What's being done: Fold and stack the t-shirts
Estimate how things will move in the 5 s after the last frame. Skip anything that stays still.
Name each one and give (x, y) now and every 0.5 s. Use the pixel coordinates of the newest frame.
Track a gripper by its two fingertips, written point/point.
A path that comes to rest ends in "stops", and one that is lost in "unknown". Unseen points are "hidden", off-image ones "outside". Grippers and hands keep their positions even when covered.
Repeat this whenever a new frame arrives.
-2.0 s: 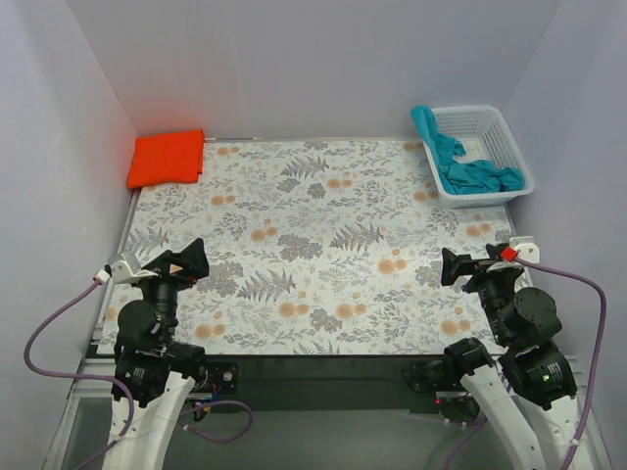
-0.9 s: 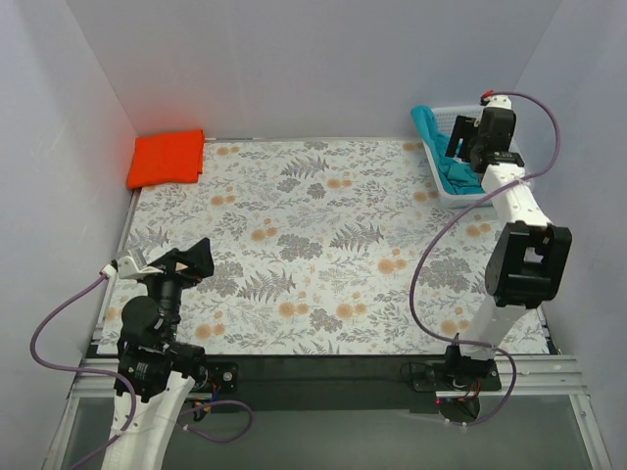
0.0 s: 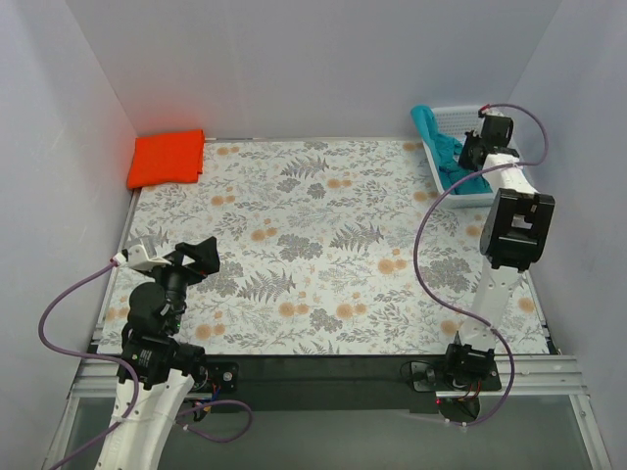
teal t-shirt: (460, 162) (417, 123) (304, 254) (308, 278) (314, 290) (316, 267) (316, 253) stops
robot's left gripper: (182, 247)/(213, 236) (179, 247)/(210, 236) (179, 247)/(210, 236) (226, 257)/(251, 246) (242, 291)/(266, 274) (259, 263)/(277, 249) (259, 220)/(284, 208) (265, 263)/(281, 249) (269, 271)/(283, 259) (276, 269)/(278, 268) (249, 286)/(251, 285)
robot's right gripper: (462, 160)/(462, 160) (379, 55)/(379, 55) (359, 146)/(359, 146) (415, 244)/(438, 248) (348, 302)/(364, 293) (342, 276)/(357, 270) (359, 254)/(378, 248) (383, 266)/(403, 262) (386, 276)/(406, 272) (388, 276)/(409, 272) (393, 257)/(413, 255)

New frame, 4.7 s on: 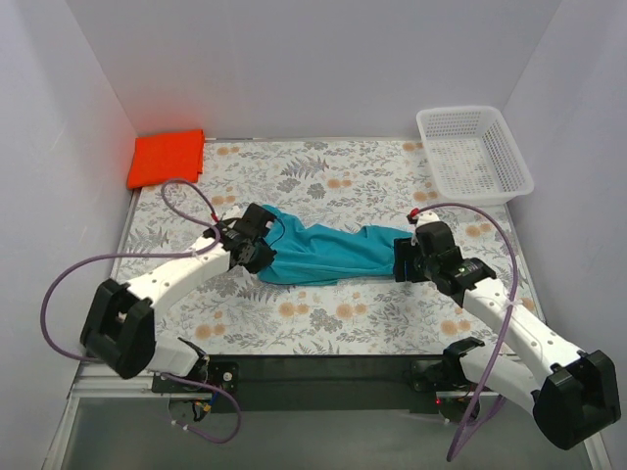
teal t-shirt: (323, 252) (320, 256) (316, 261) (315, 261) (315, 261) (317, 251) (326, 208) (326, 230) (319, 249) (316, 238) (313, 228)
robot's left gripper: (266, 264)/(268, 262) (245, 295)/(247, 294) (245, 294)/(247, 292) (245, 293)/(247, 291) (245, 295)/(246, 293) (240, 265)/(242, 264) (202, 142)/(204, 140) (222, 270)/(223, 268) (207, 292)/(215, 278) (225, 271)/(241, 257) (236, 254)/(248, 243)
robot's right gripper: (395, 269)/(416, 266) (384, 265)/(403, 263) (379, 268)/(393, 266) (393, 264)/(398, 263) (384, 269)/(391, 268) (394, 239)/(394, 239) (436, 146)/(436, 146) (413, 284)/(415, 284) (414, 283)/(423, 287) (401, 267)/(411, 269) (388, 237)/(396, 239)

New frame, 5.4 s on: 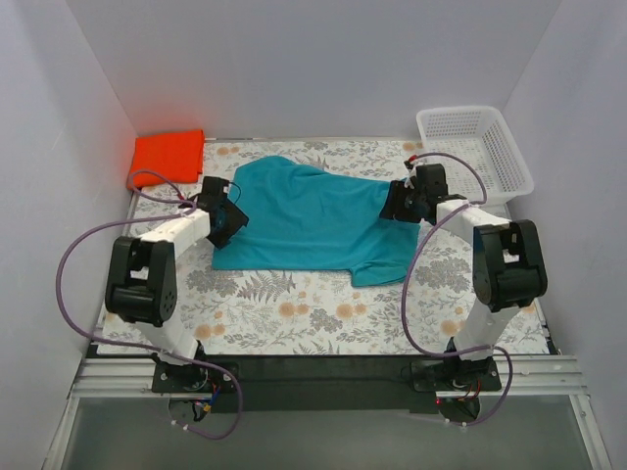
teal t-shirt: (312, 221) (312, 221) (312, 221) (312, 222) (312, 223) (312, 221) (316, 204) (320, 187) (316, 205) (314, 256) (313, 284)
robot's left gripper: (229, 241)/(243, 225) (207, 277)/(222, 258) (209, 275)/(222, 258) (214, 266)/(217, 263) (212, 268)/(214, 266) (214, 269)/(215, 268) (214, 269)/(215, 267) (198, 174)/(199, 172) (103, 133)/(105, 131) (142, 136)/(144, 134) (216, 221)/(218, 219)
robot's right gripper: (380, 214)/(395, 216) (395, 253)/(416, 255) (398, 268)/(420, 270) (398, 272)/(420, 275) (397, 274)/(415, 278) (396, 269)/(406, 272) (400, 268)/(400, 268) (421, 176)/(421, 176) (512, 151)/(512, 151) (503, 129)/(503, 129) (404, 184)/(404, 184)

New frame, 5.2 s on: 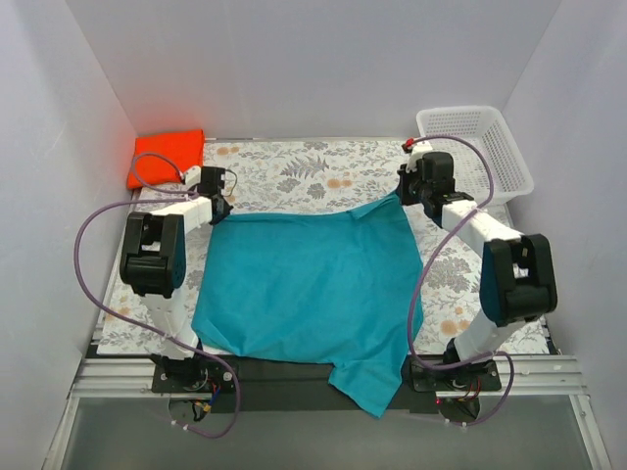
teal t-shirt: (312, 293) (312, 279) (310, 276) (310, 282) (310, 289) (310, 292) stops
robot's left gripper: (218, 216)/(220, 215) (220, 199)/(222, 198) (213, 190)/(215, 189) (212, 216)/(214, 214) (212, 219)/(214, 217) (211, 242)/(213, 241) (209, 242)/(210, 241) (206, 243)/(207, 241) (196, 240)/(210, 226) (212, 231)/(221, 222) (215, 238)/(222, 231)
robot's right gripper: (398, 189)/(398, 189) (395, 172)/(395, 172) (398, 180)/(398, 180) (398, 204)/(398, 204) (398, 218)/(398, 218) (400, 251)/(400, 251) (401, 256)/(401, 256) (400, 265)/(400, 265) (396, 254)/(413, 260) (403, 238)/(412, 243) (407, 235)/(407, 235)

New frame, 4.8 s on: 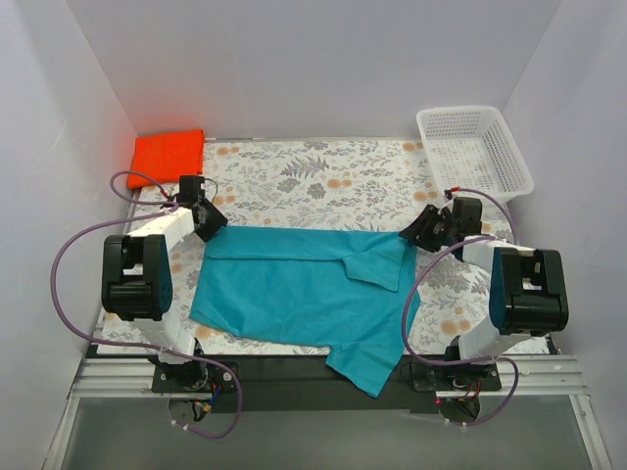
robot's left gripper: (215, 234)/(223, 226) (213, 238)/(219, 232) (210, 231)/(223, 216) (197, 239)/(210, 222) (205, 255)/(213, 244) (207, 250)/(209, 248) (204, 244)/(205, 243) (204, 245)/(205, 243) (201, 238)/(202, 237) (198, 247)/(200, 245) (197, 240)/(209, 229)
robot's right gripper: (401, 233)/(409, 238) (415, 232)/(415, 232) (406, 222)/(412, 227) (390, 224)/(401, 225) (382, 246)/(392, 246) (380, 257)/(391, 257) (377, 268)/(388, 266) (383, 270)/(385, 269) (389, 267)/(389, 267) (390, 272)/(390, 272) (380, 247)/(389, 245)

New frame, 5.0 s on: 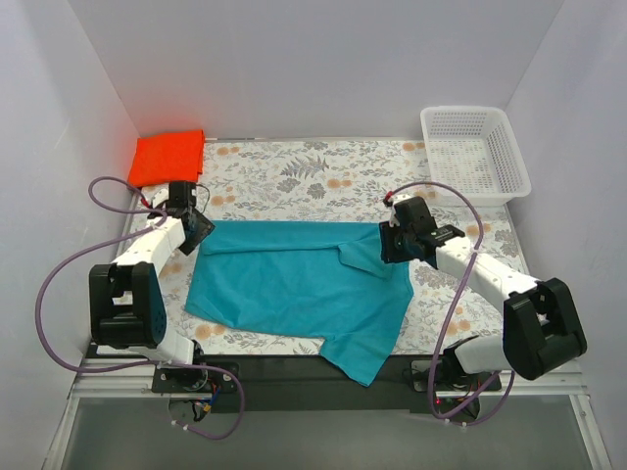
teal t-shirt: (307, 285) (307, 285) (307, 286) (306, 287) (309, 269) (311, 253) (312, 250) (312, 250) (312, 250) (312, 250) (310, 254)
robot's left gripper: (194, 247)/(206, 234) (214, 238)/(223, 231) (213, 240)/(223, 231) (211, 234)/(224, 222) (217, 232)/(229, 221) (221, 212)/(237, 197) (196, 254)/(212, 237) (200, 266)/(209, 256) (202, 272)/(207, 267) (201, 277)/(203, 276) (197, 298)/(199, 296)
robot's right gripper: (382, 256)/(392, 254) (378, 235)/(386, 234) (397, 249)/(405, 248) (383, 220)/(391, 220) (382, 221)/(387, 221) (384, 185)/(393, 184) (371, 231)/(385, 228) (382, 275)/(396, 272) (384, 281)/(398, 278) (383, 286)/(397, 284) (383, 304)/(397, 304)

